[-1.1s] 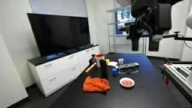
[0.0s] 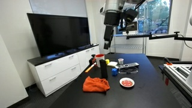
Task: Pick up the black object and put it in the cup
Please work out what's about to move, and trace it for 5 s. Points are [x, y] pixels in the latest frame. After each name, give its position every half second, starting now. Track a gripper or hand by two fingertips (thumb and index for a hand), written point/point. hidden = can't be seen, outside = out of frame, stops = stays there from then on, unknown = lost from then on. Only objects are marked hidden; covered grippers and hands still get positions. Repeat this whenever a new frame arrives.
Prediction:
black rectangular block: [104, 69] [104, 69] [104, 69] [104, 69] [104, 69] [104, 69] [104, 69] [103, 68] [102, 61] [103, 45] [103, 45]
human hand: outside outside outside outside outside outside outside outside outside [191, 18]/[189, 19] [190, 21]/[187, 23]
gripper: [108, 47]/[106, 49] [101, 50]/[96, 53] [102, 49]/[94, 53] [104, 52]/[96, 56] [108, 56]/[100, 61] [107, 58]/[98, 62] [108, 60]/[99, 65] [106, 64]/[101, 66] [103, 60]/[99, 61] [103, 40]/[100, 41] [104, 42]/[101, 42]

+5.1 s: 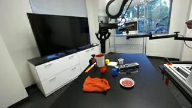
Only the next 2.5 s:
black rectangular block: [103, 46] [102, 49] [100, 50] [100, 53] [100, 57] [100, 59]
gripper: [104, 43]/[101, 43] [103, 46]/[100, 46] [101, 47]/[98, 47] [101, 47]/[96, 47] [101, 44]/[91, 45] [104, 46]/[94, 49]

